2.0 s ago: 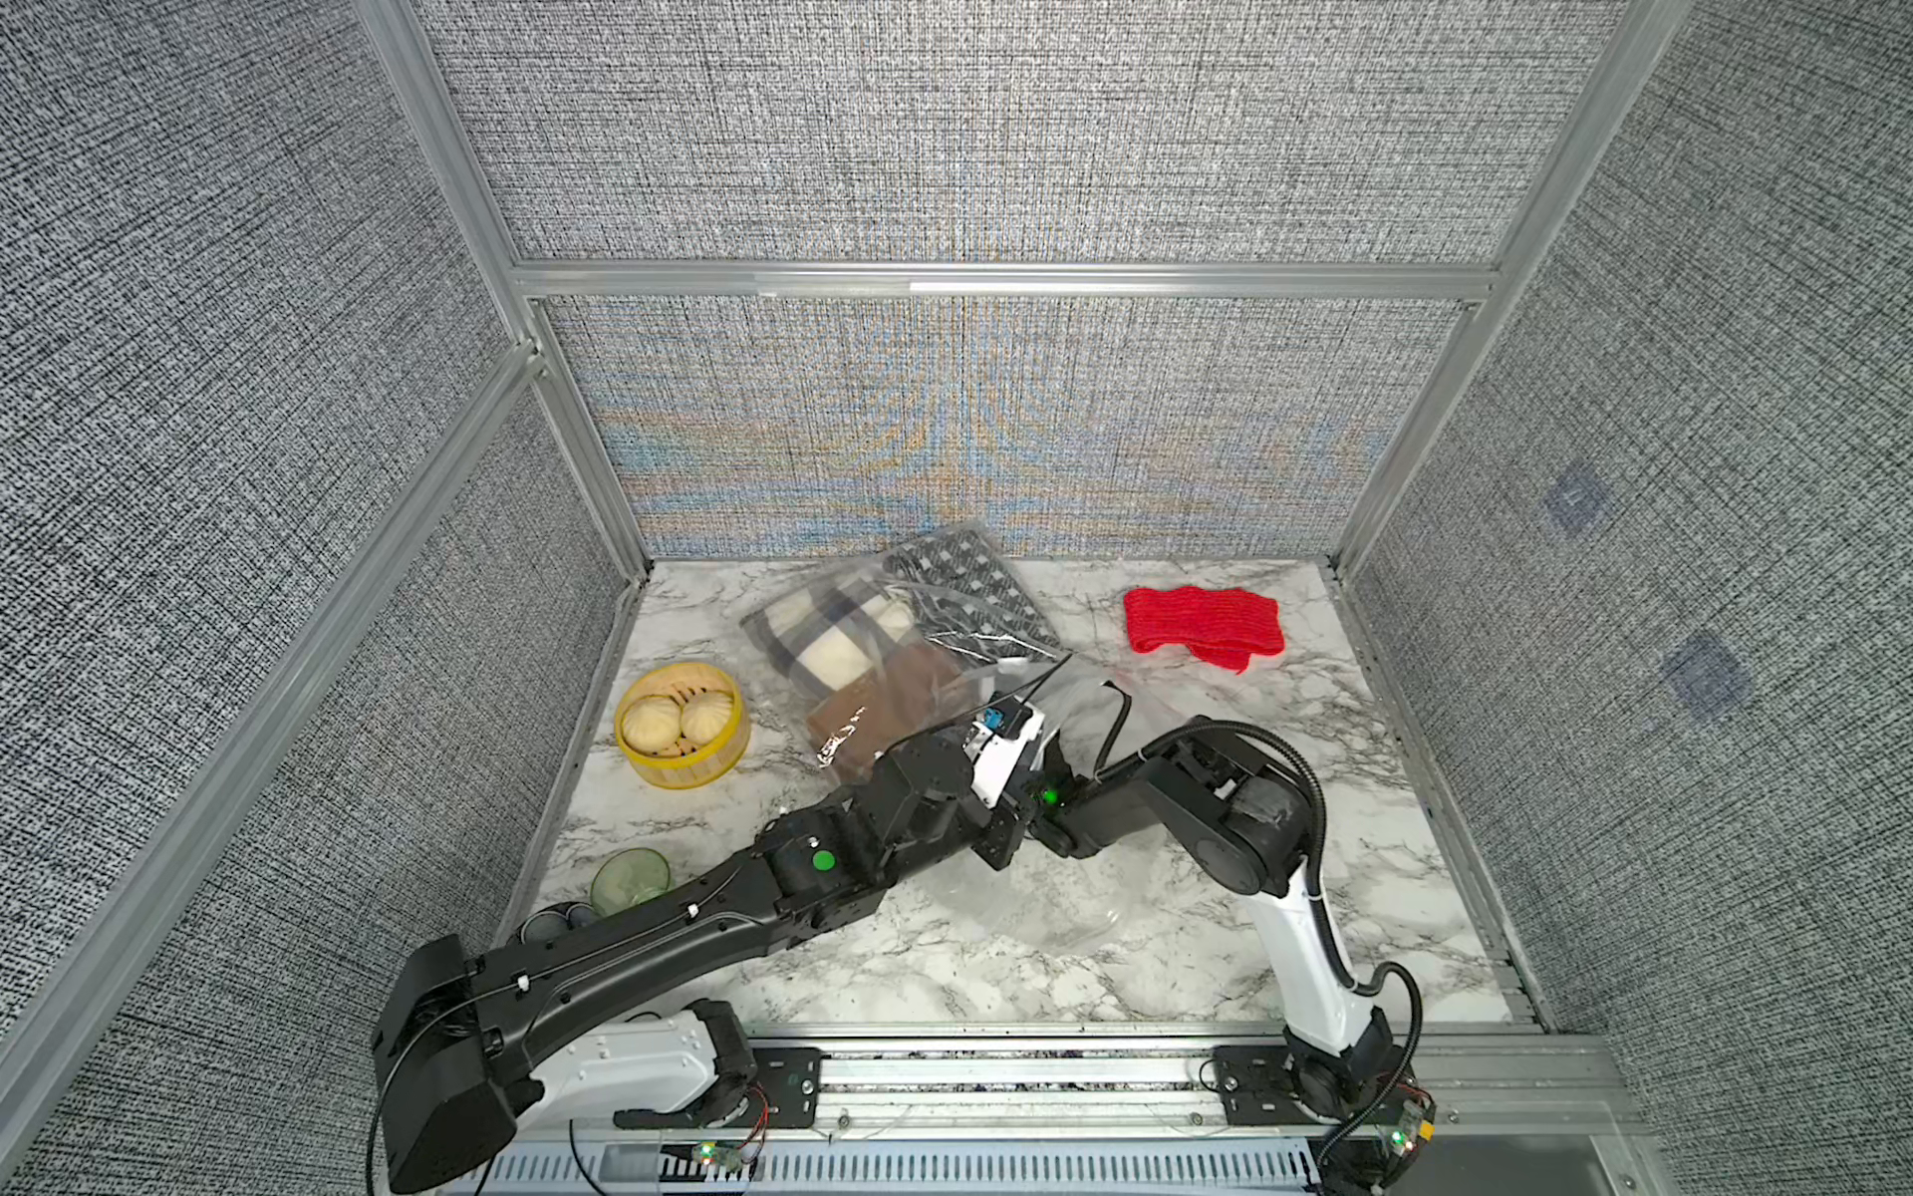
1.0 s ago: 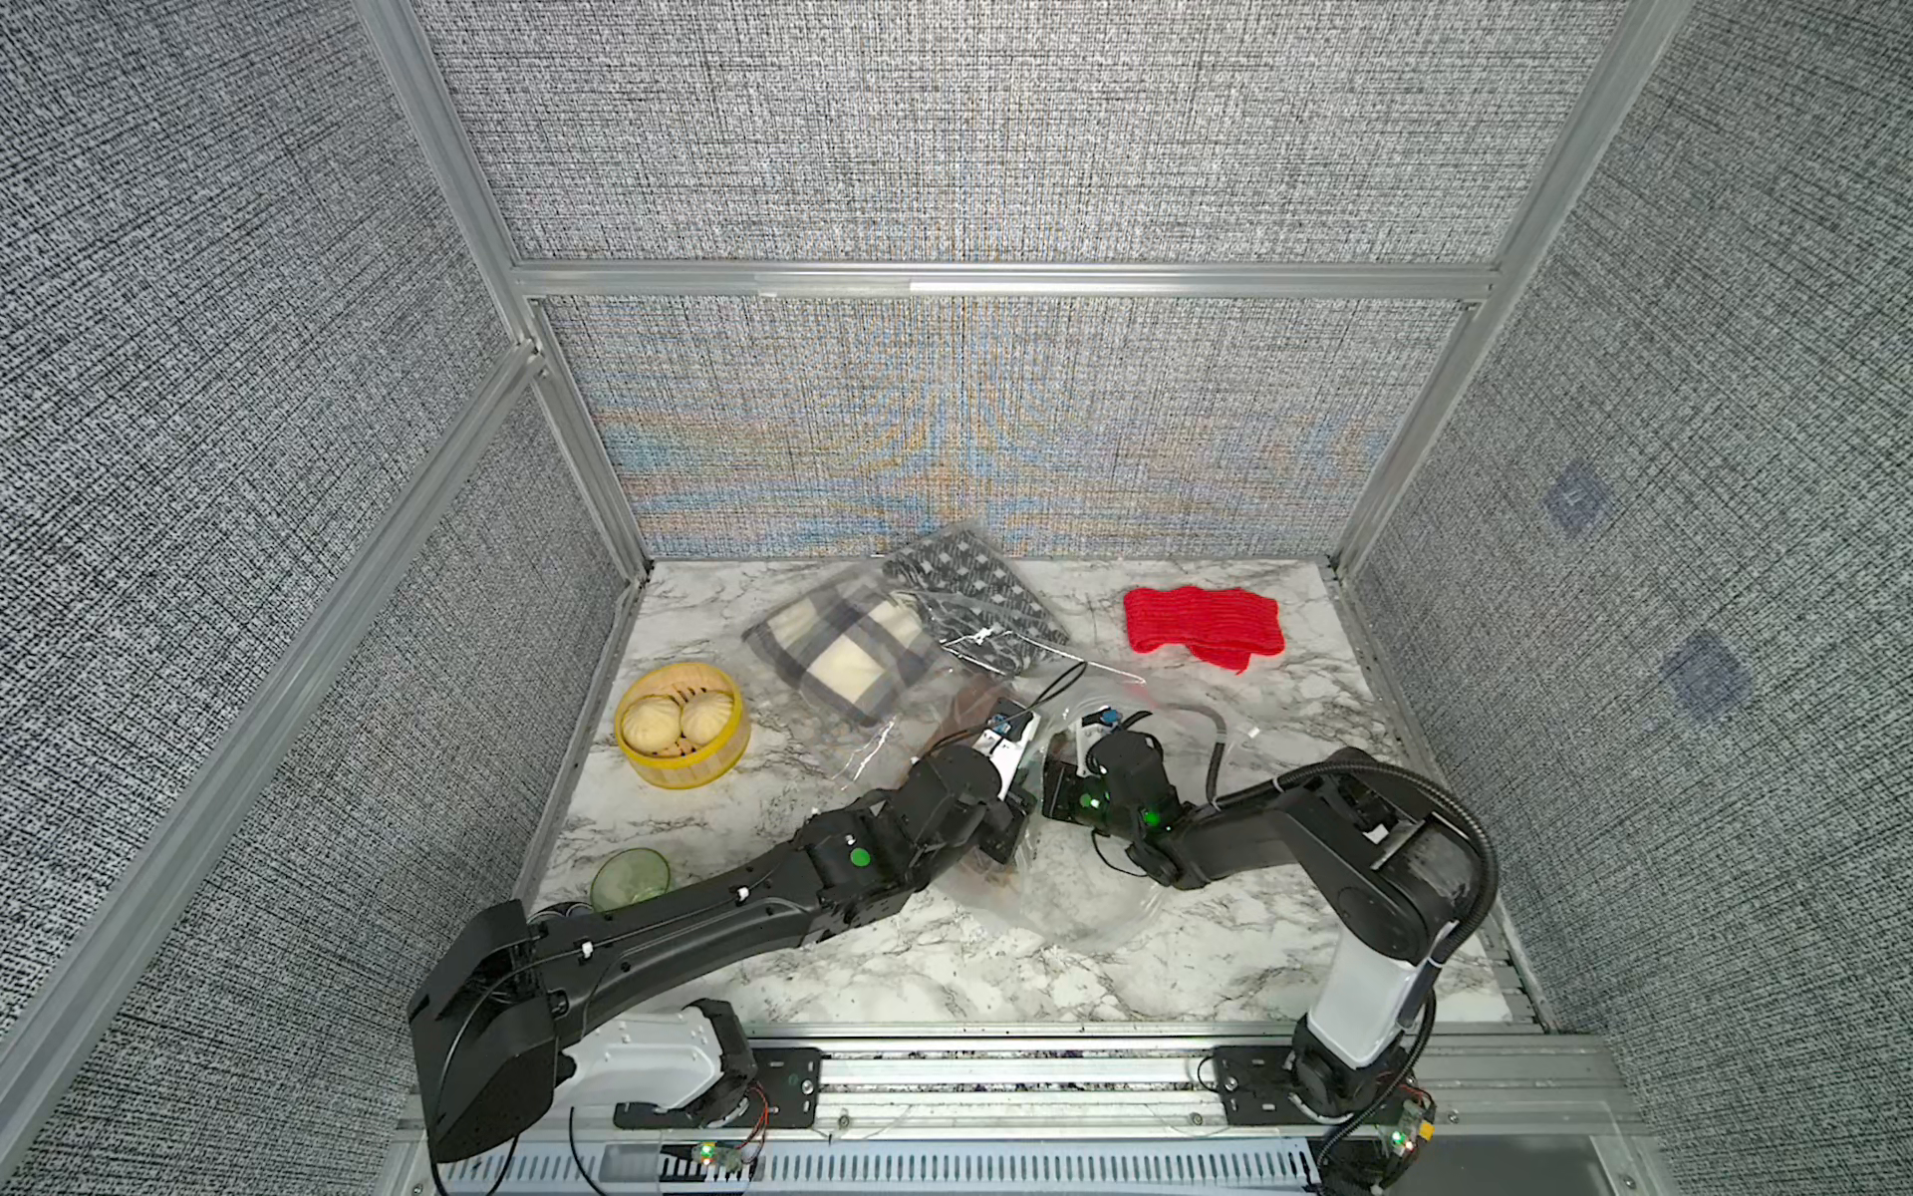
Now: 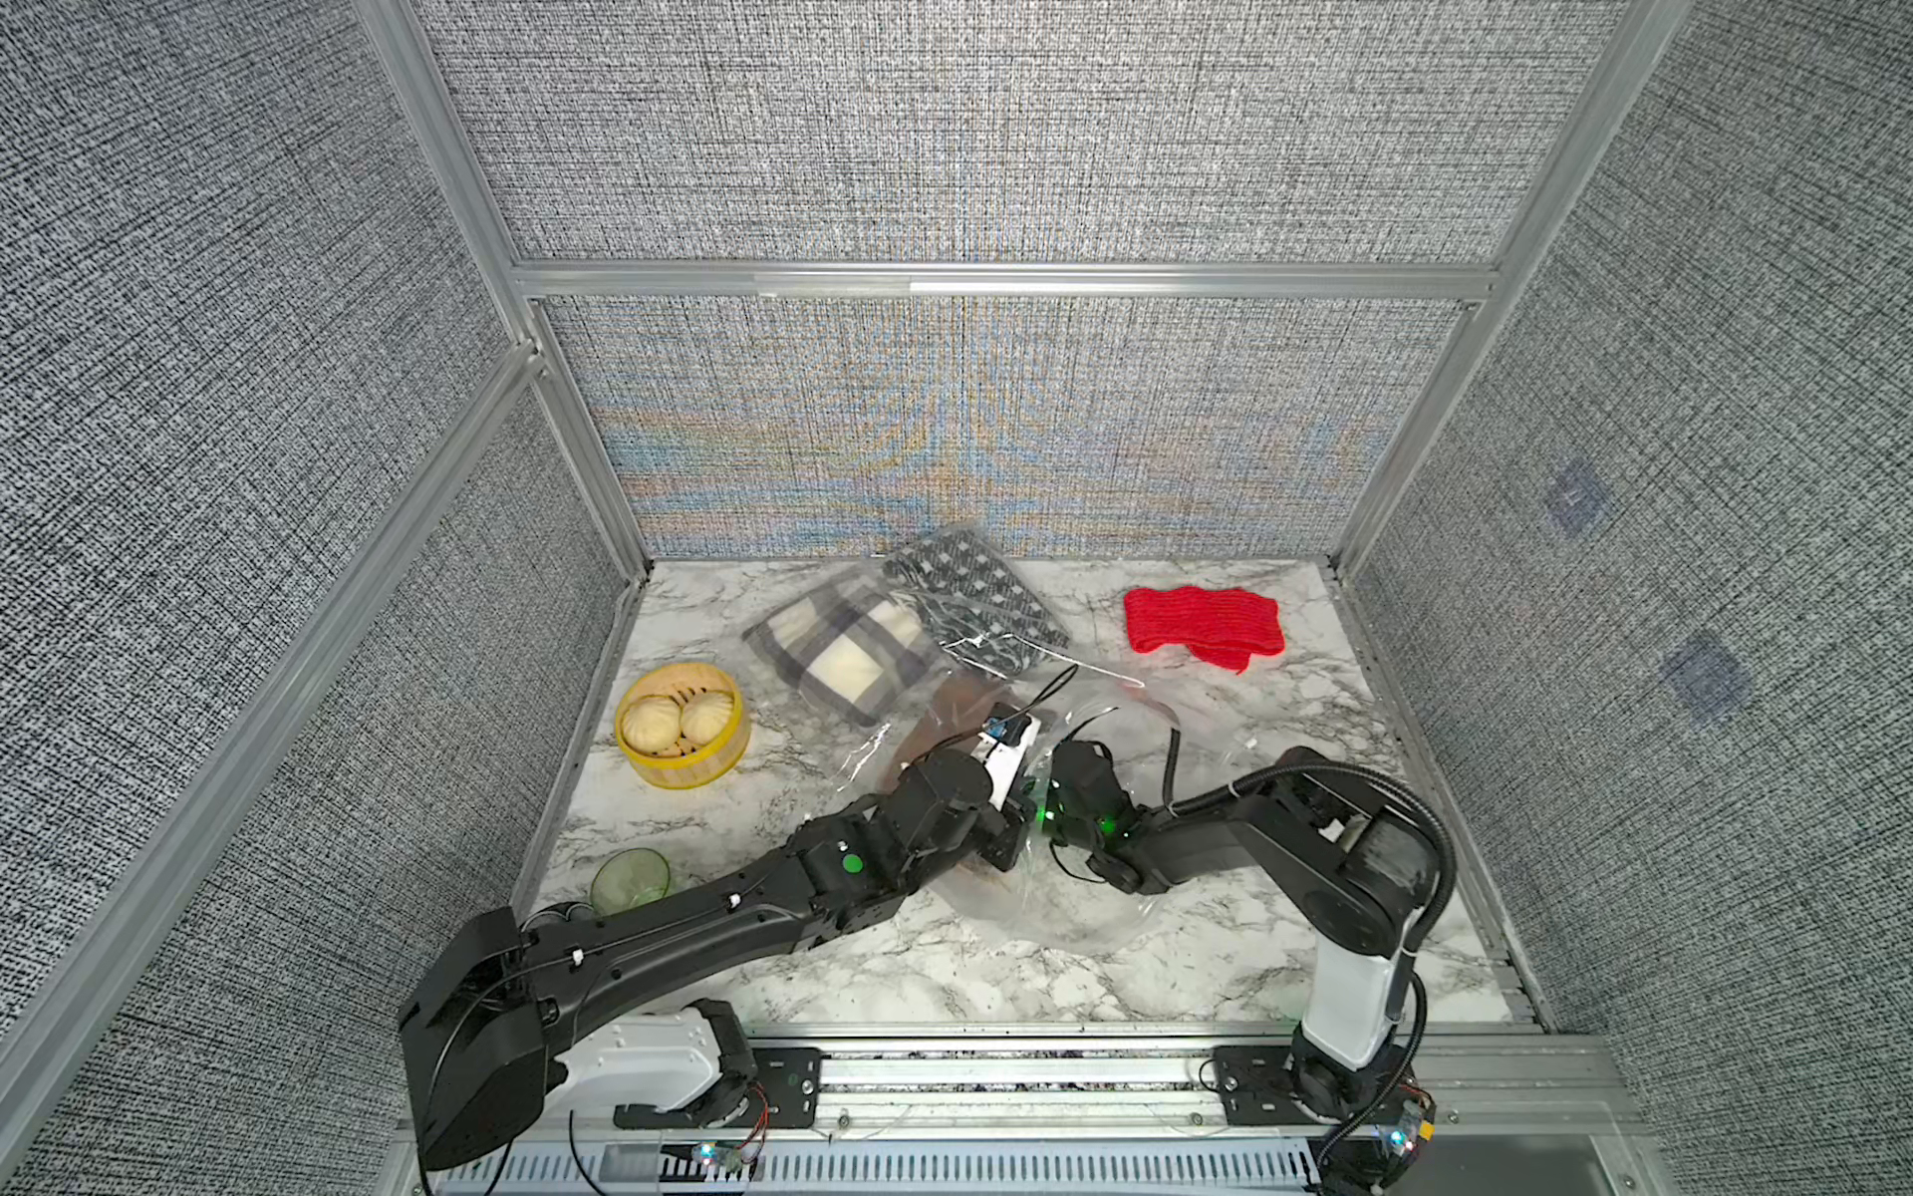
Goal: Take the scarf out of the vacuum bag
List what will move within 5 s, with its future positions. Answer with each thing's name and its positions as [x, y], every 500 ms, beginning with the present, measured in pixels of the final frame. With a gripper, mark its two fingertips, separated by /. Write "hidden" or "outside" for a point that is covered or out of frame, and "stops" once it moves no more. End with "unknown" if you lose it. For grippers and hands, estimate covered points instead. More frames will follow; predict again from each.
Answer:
brown fringed scarf: [965, 756] [980, 762] [1079, 840] [1100, 855] [1097, 848] [1107, 849] [1138, 864] [1124, 846] [1094, 825] [1151, 846] [1213, 845]
robot's left gripper: [1031, 780]/[1032, 781] [1013, 783]/[1015, 784] [1020, 788]/[1022, 790] [1042, 812]/[1044, 813] [1042, 839]/[1044, 840] [1051, 838]/[1053, 838] [1081, 808]/[1083, 809] [1037, 787]/[1038, 788] [997, 767]/[999, 768] stops
robot's right gripper: [962, 793]/[998, 795] [999, 805]/[1001, 806] [1093, 854]/[1096, 854] [1097, 840]/[1150, 850] [1061, 818]/[1106, 826] [1079, 824]/[1083, 825] [1127, 840]/[1132, 841] [1128, 838]/[1133, 839] [1099, 806]/[1104, 807] [1164, 829]/[1169, 830] [1236, 820]/[1241, 823]

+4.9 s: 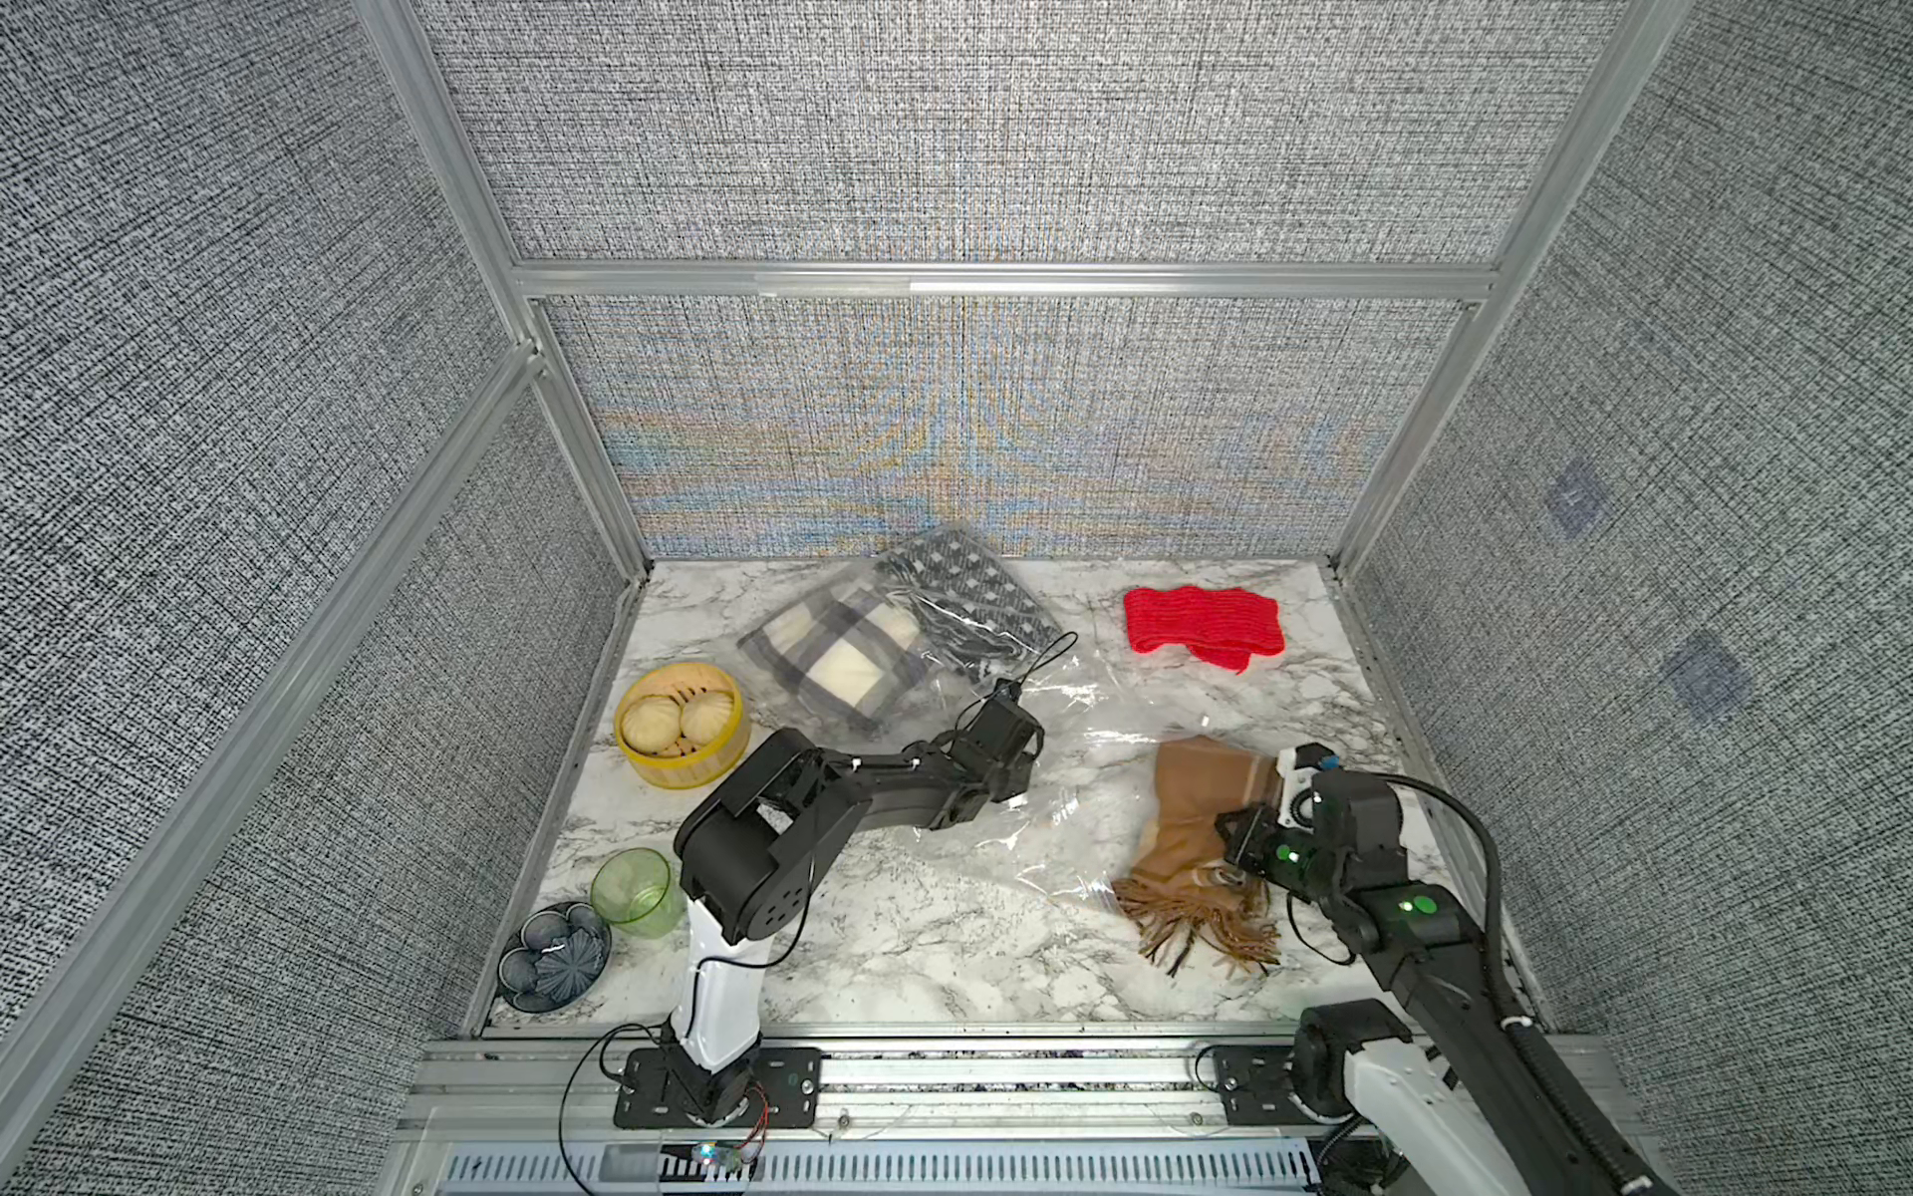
brown fringed scarf: [1205, 846] [1241, 839] [1260, 835] [1266, 827] [1257, 808] [1241, 744] [1233, 749] [1224, 758] [1214, 765] [1224, 808] [1223, 813]
robot's left gripper: [1003, 763]/[1005, 764] [1005, 755]/[1007, 755] [974, 750]/[976, 750] [962, 716]/[964, 716] [963, 736]/[965, 736] [981, 755]/[982, 756] [975, 765]/[977, 765] stops
robot's right gripper: [1220, 820]/[1224, 823] [1271, 812]/[1274, 817] [1294, 796]/[1297, 800] [1314, 811]/[1316, 816] [1277, 791]/[1279, 796] [1261, 735]/[1262, 739] [1234, 712]/[1253, 747] [1235, 718]/[1275, 761] [1240, 771]/[1242, 774] [1224, 727]/[1274, 773] [1228, 794]/[1281, 823]

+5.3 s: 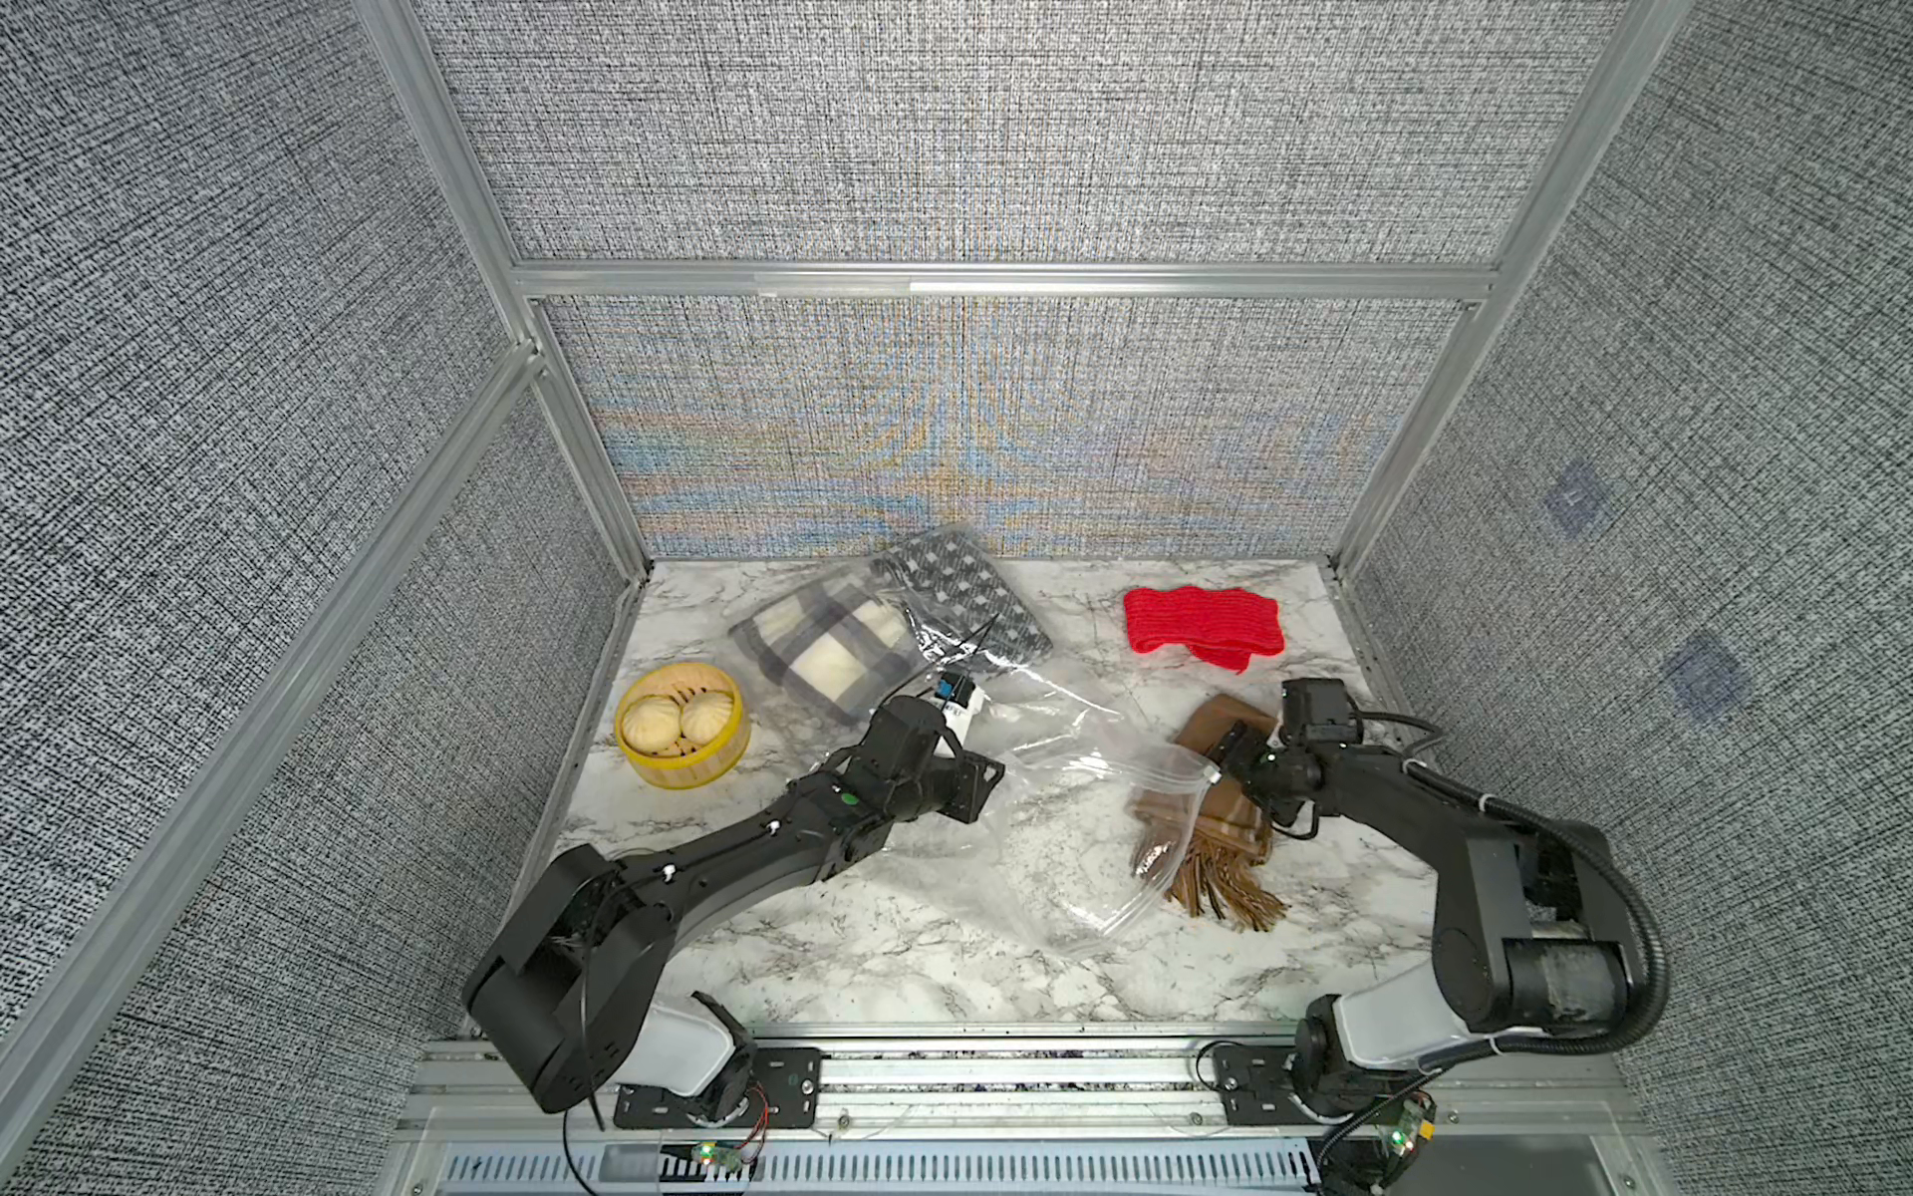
brown fringed scarf: [1216, 801] [1243, 807] [1247, 807] [1247, 801] [1241, 786] [1218, 755] [1193, 739] [1200, 750] [1218, 765] [1249, 796] [1245, 792]
robot's left gripper: [983, 764]/[1003, 771] [1067, 683]/[1131, 726] [1168, 804]/[1202, 840] [1243, 856]/[1270, 935] [1241, 834]/[1260, 909] [1217, 815]/[1219, 820] [1184, 800]/[1201, 836] [1170, 781]/[1204, 829] [1055, 799]/[1101, 839] [1014, 846]/[1057, 892] [1005, 849]/[1051, 904]
robot's right gripper: [1209, 754]/[1254, 793] [1249, 747]/[1285, 799] [1248, 742]/[1278, 793] [1243, 739]/[1270, 790] [1233, 734]/[1255, 783] [1240, 745]/[1266, 794] [1252, 762]/[1292, 811] [1212, 750]/[1242, 786] [1229, 759]/[1230, 762] [1285, 801]/[1286, 804] [1234, 812]/[1265, 847]

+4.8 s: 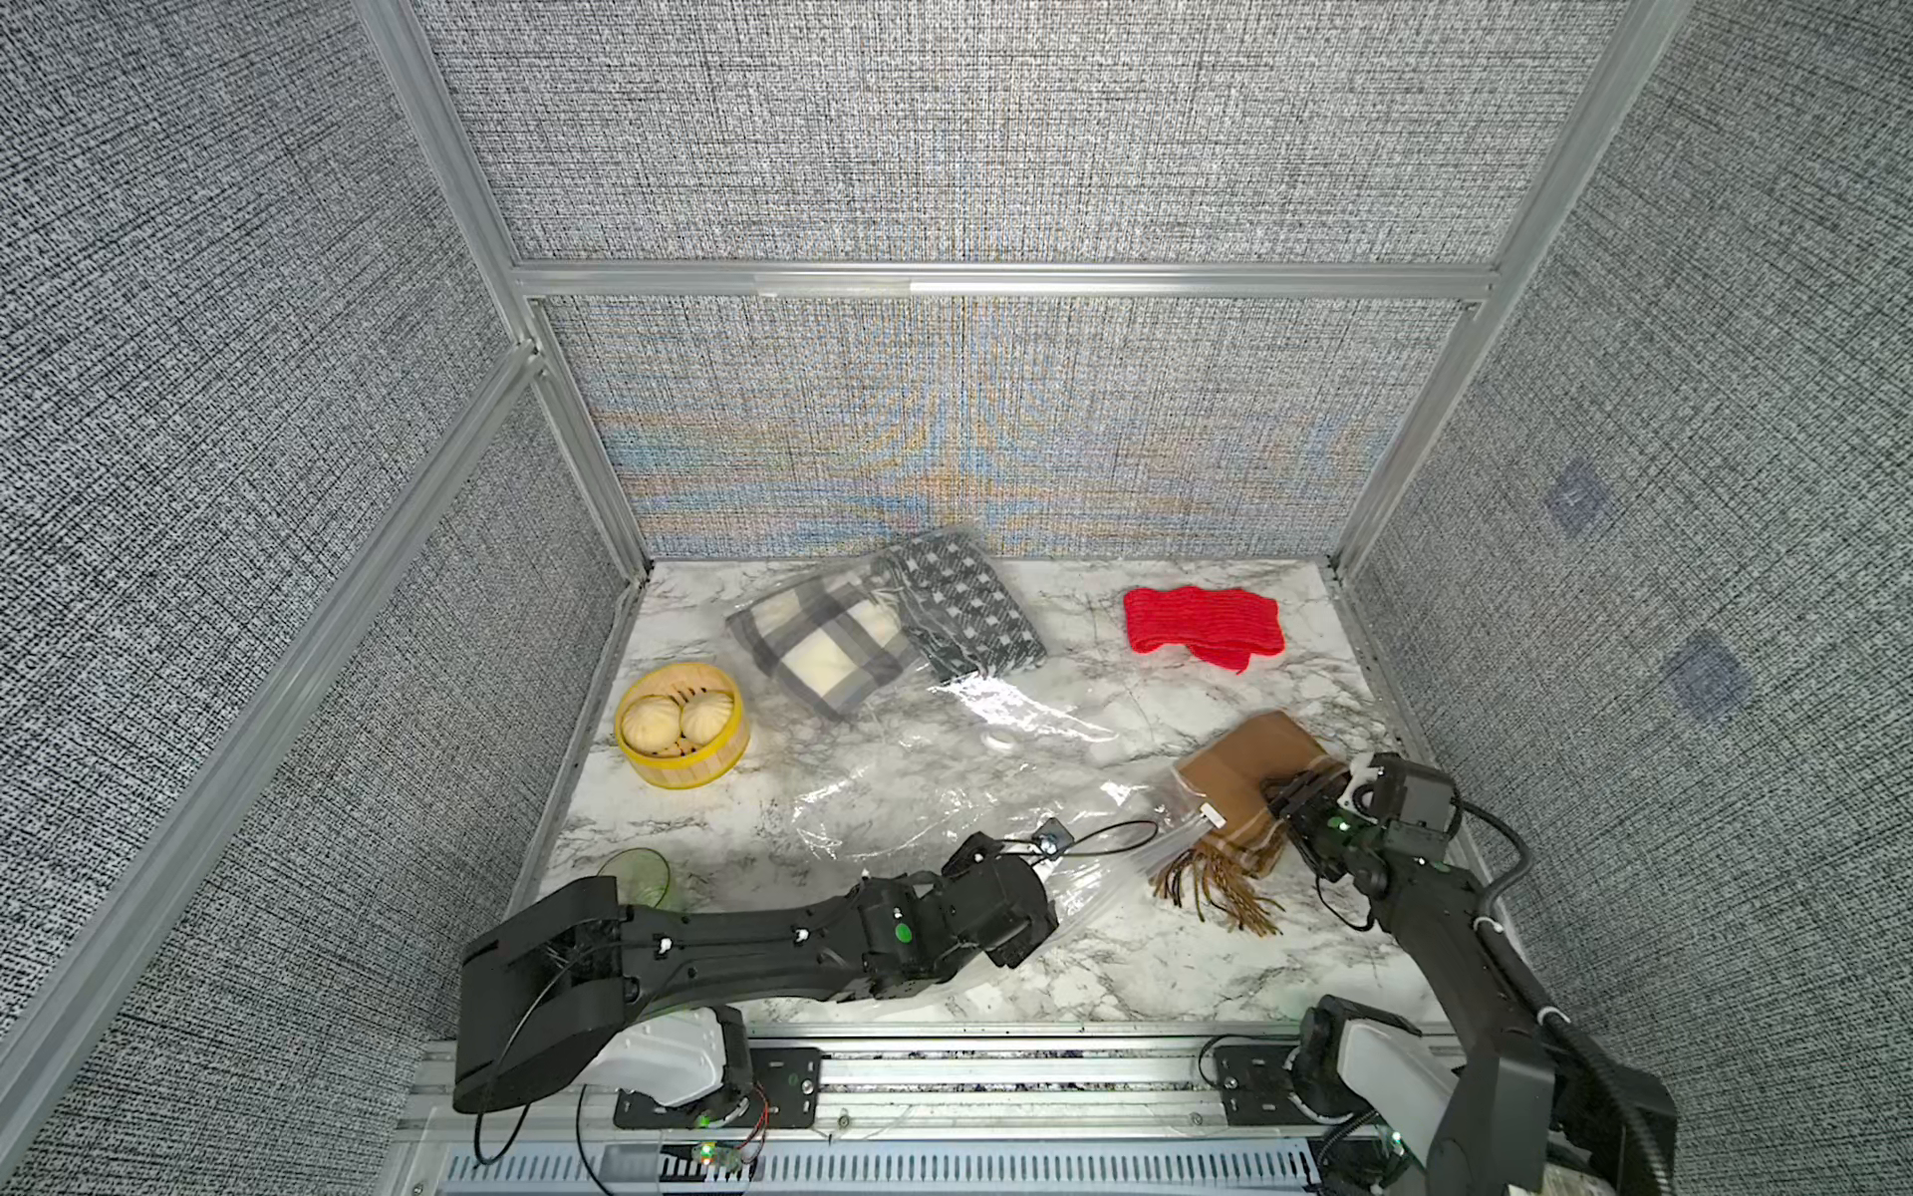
brown fringed scarf: [1249, 801] [1238, 777] [1230, 738] [1195, 696] [1200, 684] stops
robot's left gripper: [1003, 850]/[1049, 903] [998, 861]/[1043, 917] [992, 864]/[1037, 919] [990, 857]/[1038, 911] [983, 856]/[1036, 913] [986, 854]/[1037, 910] [1019, 854]/[1021, 855] [1024, 811]/[1026, 812] [1027, 800]/[1034, 805] [1033, 778]/[1035, 779] [1041, 745]/[1043, 747]
robot's right gripper: [1262, 784]/[1286, 819] [1209, 809]/[1222, 823] [1225, 761]/[1229, 765] [1197, 725]/[1199, 729] [1182, 686]/[1198, 717] [1192, 722]/[1217, 755] [1196, 751]/[1233, 787] [1154, 775]/[1192, 783] [1065, 880]/[1095, 867] [1003, 880]/[1031, 866] [975, 871]/[997, 862]

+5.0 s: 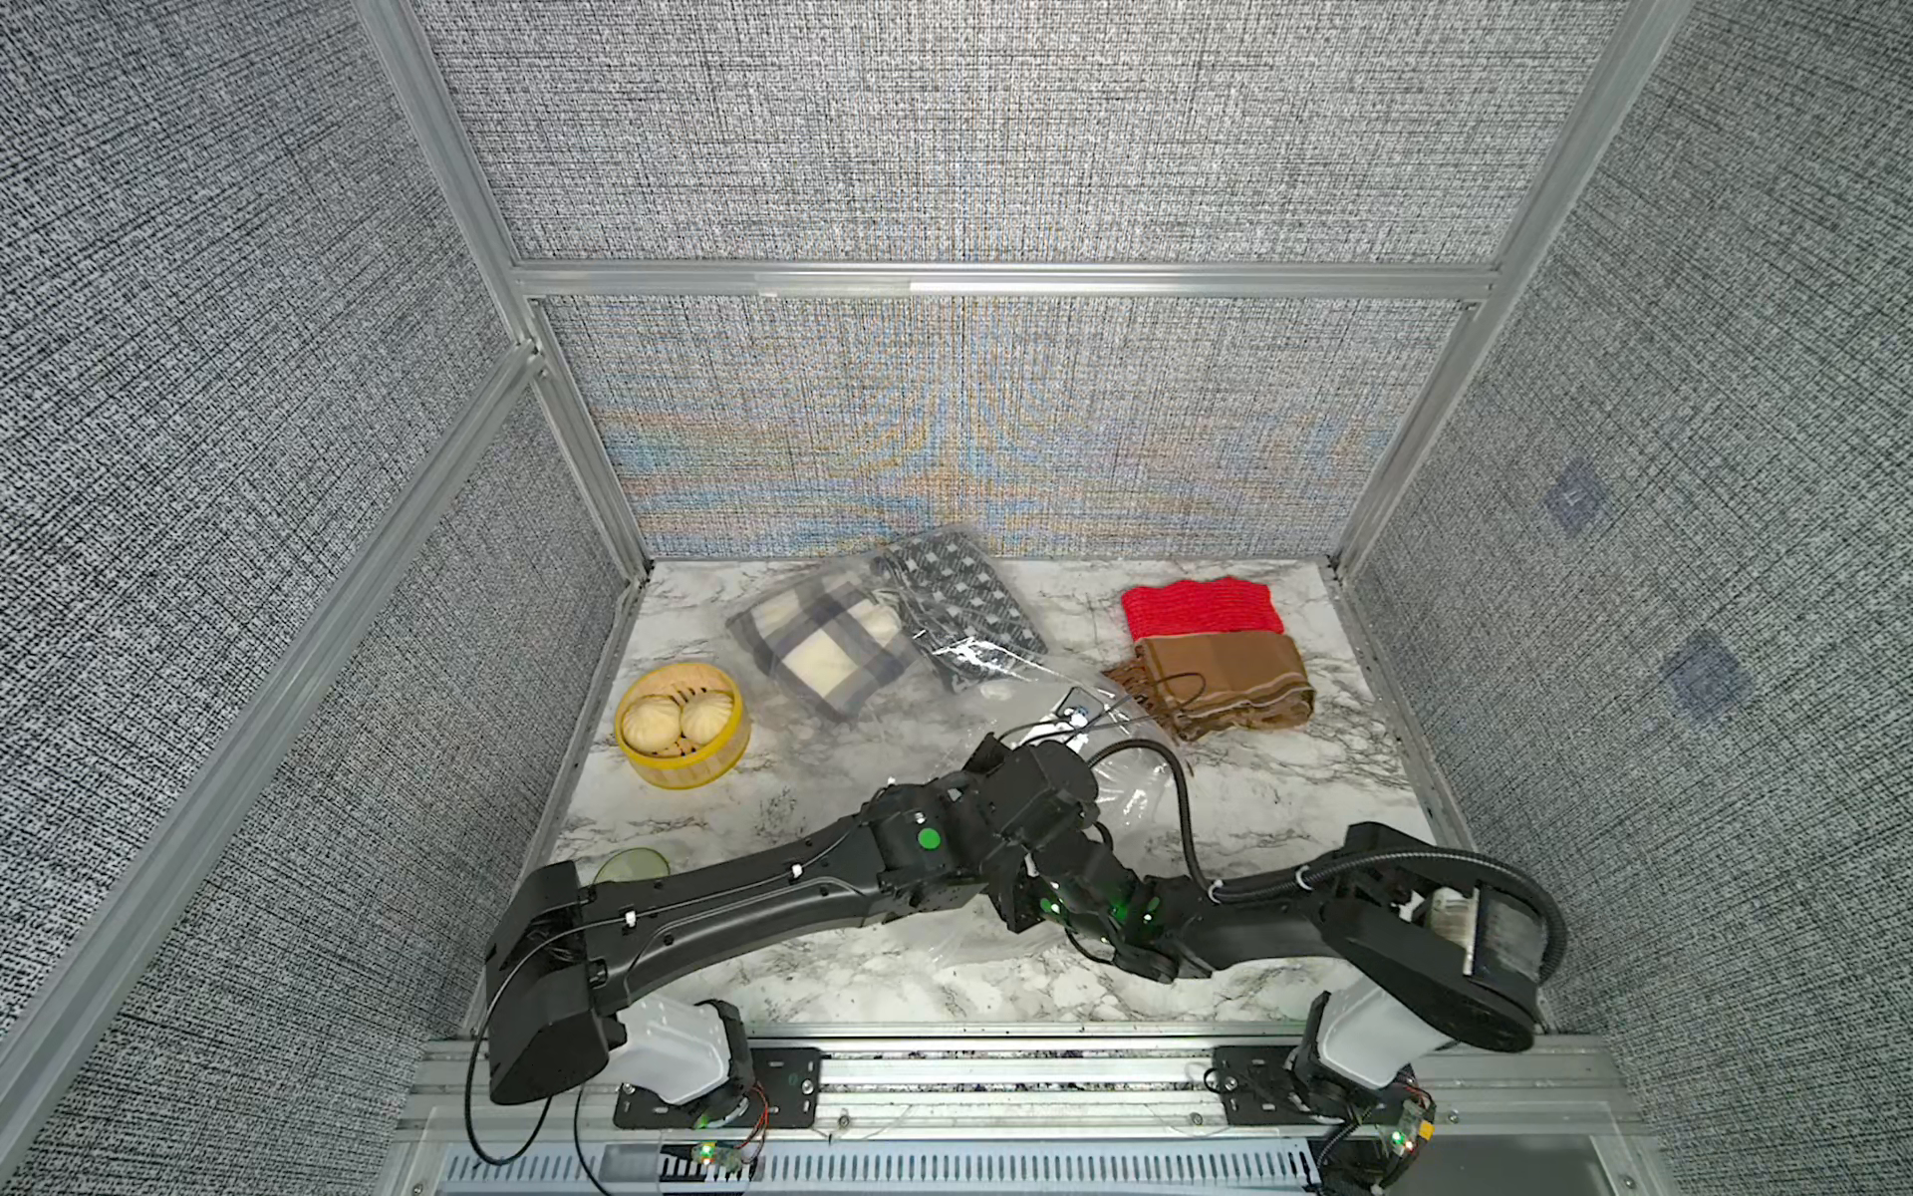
robot's left gripper: [1041, 745]/[1043, 747] [1053, 760]/[1055, 762] [1043, 756]/[1044, 757] [1038, 749]/[1040, 750] [1055, 759]/[1057, 760] [1099, 745]/[1101, 747] [1093, 754]/[1095, 756] [1090, 758]/[1092, 759] [1073, 740]/[1075, 742] [1085, 696]/[1087, 698] [1081, 713]/[1083, 715]
robot's right gripper: [975, 871]/[997, 862] [940, 781]/[969, 779] [929, 810]/[961, 806] [895, 717]/[924, 719] [976, 809]/[1019, 812] [924, 813]/[957, 810] [942, 740]/[985, 752] [947, 700]/[993, 719] [936, 738]/[972, 748] [921, 837]/[958, 829] [913, 774]/[941, 774]

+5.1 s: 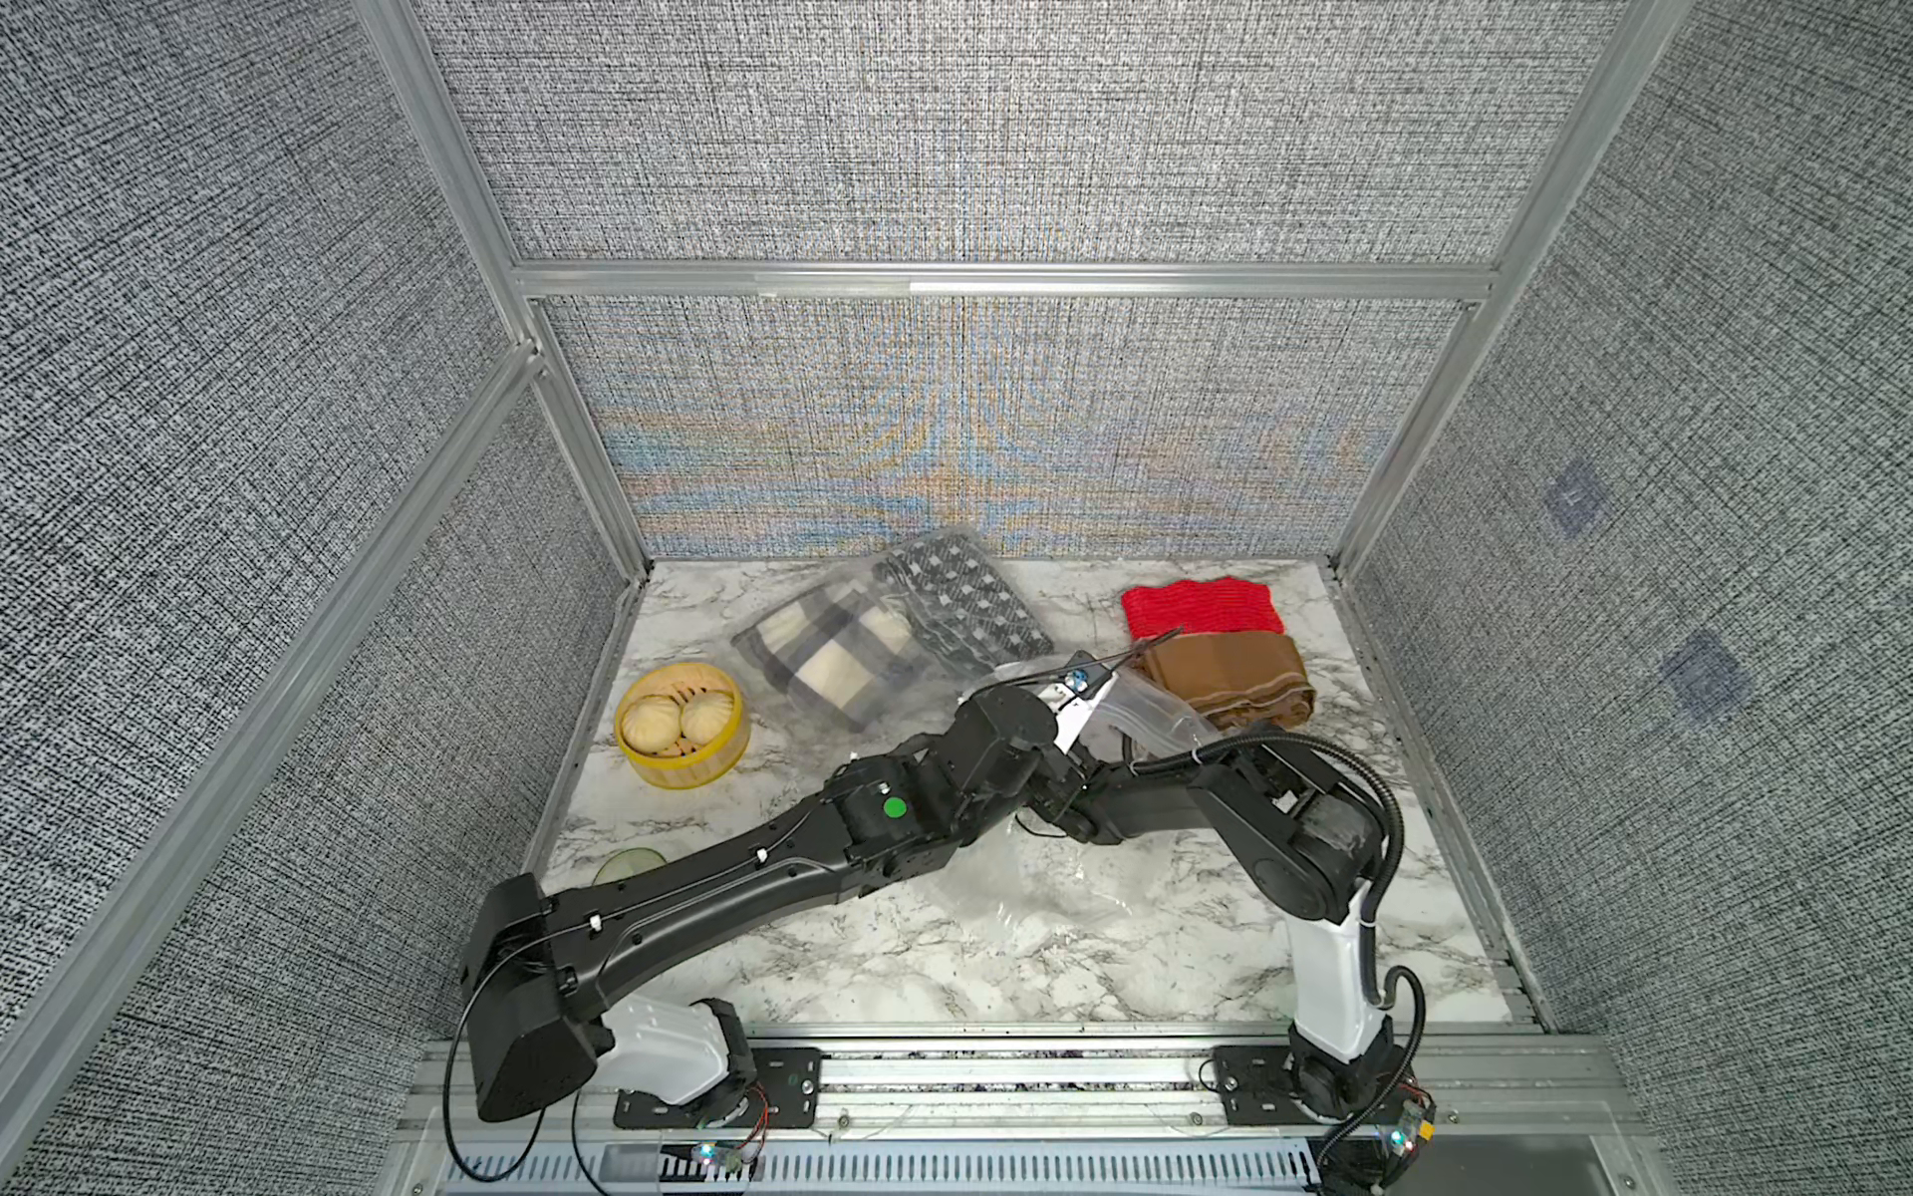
black and white patterned scarf: [960, 604] [960, 604] [960, 604] [960, 604] [972, 620] [983, 640] [992, 664] [1010, 701] [1038, 738] [1066, 766] [1070, 762]
grey and cream plaid scarf: [834, 649] [834, 649] [834, 649] [834, 649] [842, 657] [845, 666] [843, 676] [845, 686] [854, 693] stops
robot's left gripper: [1079, 722]/[1081, 724] [1074, 729]/[1076, 730] [1078, 727]/[1080, 729] [1076, 729]/[1078, 730] [1058, 743]/[1060, 744] [1061, 701]/[1063, 702] [1057, 664]/[1059, 665] [1033, 694]/[1035, 695] [1034, 702]/[1035, 703] [1046, 723]/[1048, 724] [1061, 740]/[1062, 741]
robot's right gripper: [917, 768]/[945, 768] [923, 718]/[958, 724] [943, 678]/[989, 699] [958, 663]/[987, 679] [979, 673]/[982, 674] [974, 716]/[976, 717] [976, 755]/[978, 756] [1008, 786]/[1011, 787] [1059, 850]/[1061, 850] [1083, 849]/[1134, 853] [1088, 827]/[1142, 838]

